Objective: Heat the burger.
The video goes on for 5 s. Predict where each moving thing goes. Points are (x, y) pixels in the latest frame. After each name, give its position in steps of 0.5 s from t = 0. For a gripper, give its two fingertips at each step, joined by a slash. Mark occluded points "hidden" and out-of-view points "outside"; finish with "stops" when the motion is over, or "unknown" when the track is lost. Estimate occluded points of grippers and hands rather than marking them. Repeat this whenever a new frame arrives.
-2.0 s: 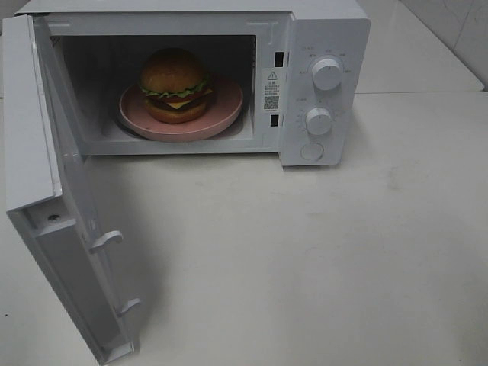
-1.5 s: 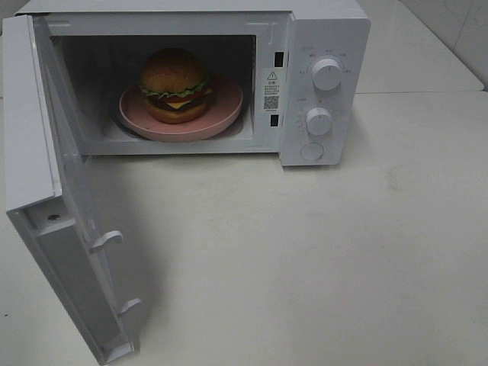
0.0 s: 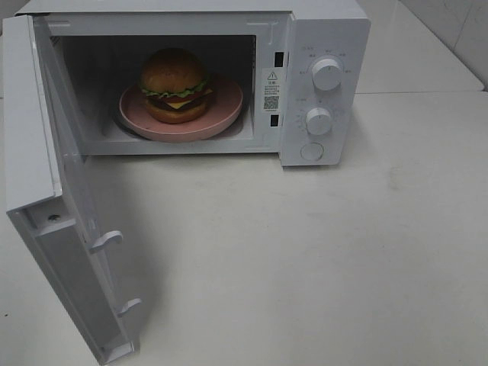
white microwave door: (63, 180) (63, 180) (63, 180) (63, 180) (63, 180) (63, 180) (63, 180) (63, 180) (63, 180) (63, 180) (76, 171)

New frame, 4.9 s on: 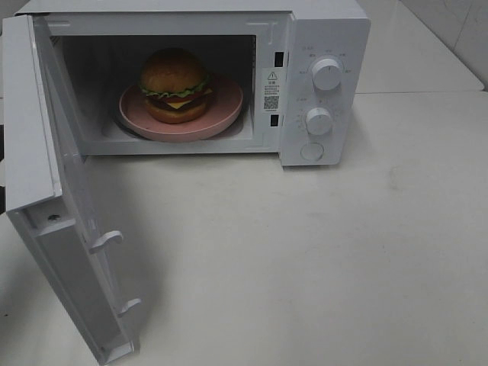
white microwave door: (63, 180) (129, 135) (157, 106) (159, 98) (159, 97) (159, 93) stops
left gripper: (18, 142)/(21, 148) (72, 141)/(76, 147) (122, 118)/(126, 125) (158, 88)/(163, 93) (190, 83)/(195, 87) (212, 85)/(218, 89) (214, 81)/(219, 85) (179, 101)/(182, 106) (126, 137)/(125, 145) (74, 173)/(68, 184) outside

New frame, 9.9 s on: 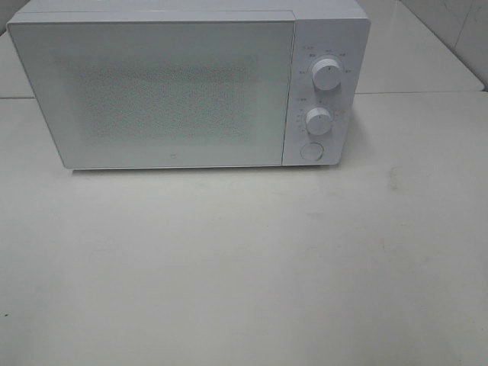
right gripper: outside outside (466, 120)/(469, 108) (425, 95)/(438, 85) (393, 95)/(420, 90) (365, 115)/(397, 113) (349, 126)/(384, 126) (332, 136)/(371, 139) (314, 134)/(352, 136) (304, 124)/(342, 126) (302, 118)/(337, 121)

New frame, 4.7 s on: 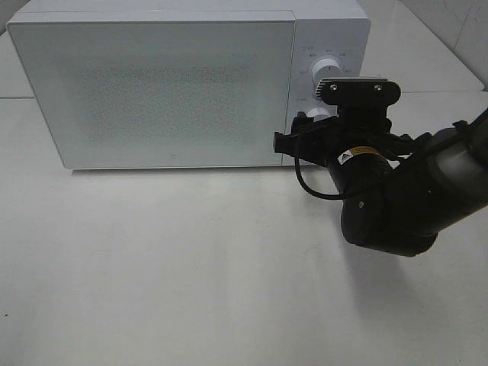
right gripper: (300, 119)/(339, 120) (303, 118)/(336, 122) (305, 117)/(334, 123) (307, 116)/(332, 125) (312, 112)/(327, 130) (319, 109)/(319, 133) (323, 109)/(314, 133) (323, 109)/(314, 133) (328, 104)/(320, 143) (323, 114)/(333, 153) (349, 159)/(357, 176)

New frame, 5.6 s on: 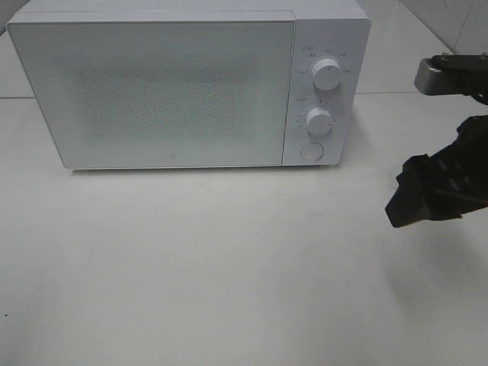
right gripper: (391, 222)/(389, 209) outside outside outside outside outside (458, 133)/(460, 118) (405, 126)/(408, 115) (352, 120)/(356, 113) (334, 130)/(338, 127) (324, 145)/(328, 146)

